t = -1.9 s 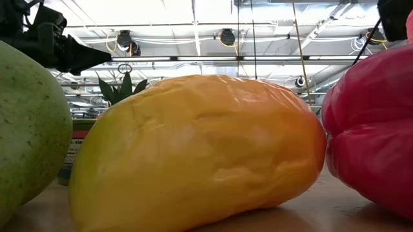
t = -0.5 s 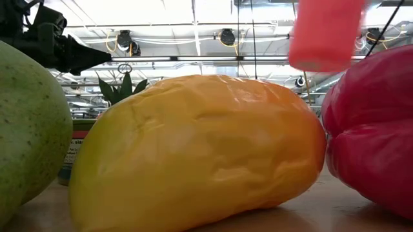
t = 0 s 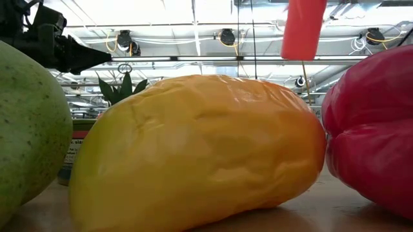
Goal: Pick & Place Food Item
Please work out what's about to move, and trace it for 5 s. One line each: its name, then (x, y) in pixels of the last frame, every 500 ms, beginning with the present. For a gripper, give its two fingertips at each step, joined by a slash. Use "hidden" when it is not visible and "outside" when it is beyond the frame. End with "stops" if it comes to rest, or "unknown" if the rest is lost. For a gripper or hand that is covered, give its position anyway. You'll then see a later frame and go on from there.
red ketchup bottle: (305, 14) (305, 54) (306, 74) (307, 94) (308, 114) stops
robot's right gripper: outside (294, 34)/(302, 35) (293, 60)/(301, 60) (294, 77)/(303, 78) (298, 90)/(306, 91) (297, 92)/(306, 92) (293, 99)/(303, 100) (287, 95)/(301, 95) (283, 82)/(296, 84) (275, 53)/(288, 56) (287, 67)/(299, 67)

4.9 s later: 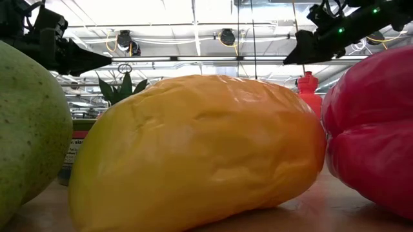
red ketchup bottle: (308, 117) (308, 117) (304, 118) (303, 118) (301, 118) (299, 118) stops
robot's left gripper: (112, 60)/(112, 59) (112, 60)/(112, 59) (112, 60)/(112, 59) (112, 60)/(112, 59) (112, 62)/(111, 61) (112, 62)/(111, 61) (112, 62)/(111, 61) (112, 62)/(111, 61) (112, 62)/(111, 61) (112, 61)/(111, 60) (111, 51)/(111, 50)
robot's right gripper: (285, 65)/(297, 66) (292, 76)/(298, 75) (288, 83)/(290, 83) (288, 90)/(289, 89) (285, 89)/(287, 89) (282, 87)/(285, 87) (279, 81)/(288, 82) (271, 65)/(281, 67) (269, 54)/(279, 57) outside (298, 2)/(292, 9)

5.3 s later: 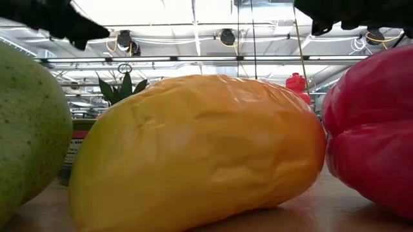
small orange fruit: hidden hidden hidden hidden hidden hidden (127, 65) (111, 54) (102, 47) hidden hidden
robot's left gripper: (112, 34)/(110, 32) (130, 62)/(120, 59) (149, 100)/(104, 98) (151, 122)/(100, 129) (137, 149)/(93, 158) (136, 131)/(99, 140) (153, 43)/(130, 38) (124, 35)/(110, 15) (139, 45)/(141, 26) (200, 95)/(212, 88) (208, 128)/(221, 124)
robot's right gripper: (296, 4)/(292, 8) (296, 9)/(292, 12) (296, 11)/(293, 14) (296, 11)/(293, 15) (296, 12)/(293, 15) (296, 13)/(293, 15) (296, 14)/(293, 17) (296, 15)/(293, 18) (296, 10)/(293, 13) stops

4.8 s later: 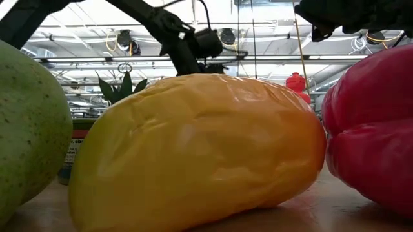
robot's left gripper: (209, 122)/(220, 118) (208, 128)/(220, 125) (207, 132)/(219, 130) (213, 129)/(226, 126) (212, 120)/(225, 121) (173, 2)/outside outside (112, 30)/(110, 28) (96, 42)/(92, 38) (51, 90)/(43, 86) (40, 110)/(30, 106)
robot's right gripper: (296, 12)/(293, 14) (296, 8)/(293, 11) (295, 8)/(292, 11) (295, 8)/(292, 11) (295, 8)/(292, 11) (295, 8)/(292, 11) (295, 5)/(292, 8) outside/(293, 3) (297, 9)/(294, 12) stops

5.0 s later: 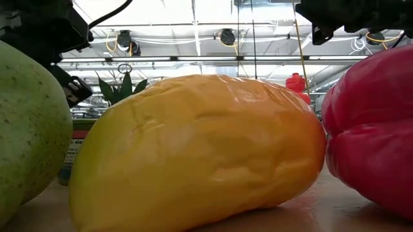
robot's left gripper: (40, 110)/(30, 106) (65, 141)/(58, 139) (131, 131)/(129, 130) (141, 110)/(139, 108) (145, 23)/(141, 21) (147, 19)/(144, 17) outside (104, 16)/(102, 14) (104, 27)/(101, 25) (108, 42)/(106, 40) (107, 43)/(105, 41)
robot's right gripper: (297, 9)/(294, 13) (297, 9)/(294, 12) (297, 15)/(294, 17) (294, 19)/(291, 22) (291, 28)/(288, 30) (279, 39)/(278, 40) stops

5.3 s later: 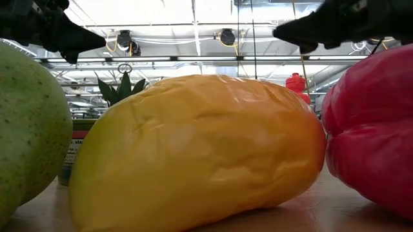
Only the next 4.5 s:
labelled tin can: (94, 153) (94, 153) (94, 153) (97, 153) (103, 152) hidden (145, 117) (144, 113) (144, 110) (144, 109)
robot's left gripper: (107, 42)/(106, 40) (107, 42)/(106, 40) (107, 43)/(106, 40) (107, 43)/(106, 40) (107, 43)/(106, 40) (107, 43)/(106, 41) (107, 43)/(106, 41) (109, 30)/(106, 27) (139, 27)/(125, 21) (188, 41)/(119, 38)
robot's right gripper: (273, 36)/(271, 38) (202, 36)/(202, 37) (139, 44)/(139, 44) (140, 114)/(140, 114) (156, 140)/(156, 140) (160, 144)/(160, 144) (156, 135)/(156, 135) (181, 105)/(181, 105) (241, 11)/(241, 11) (275, 10)/(275, 10)

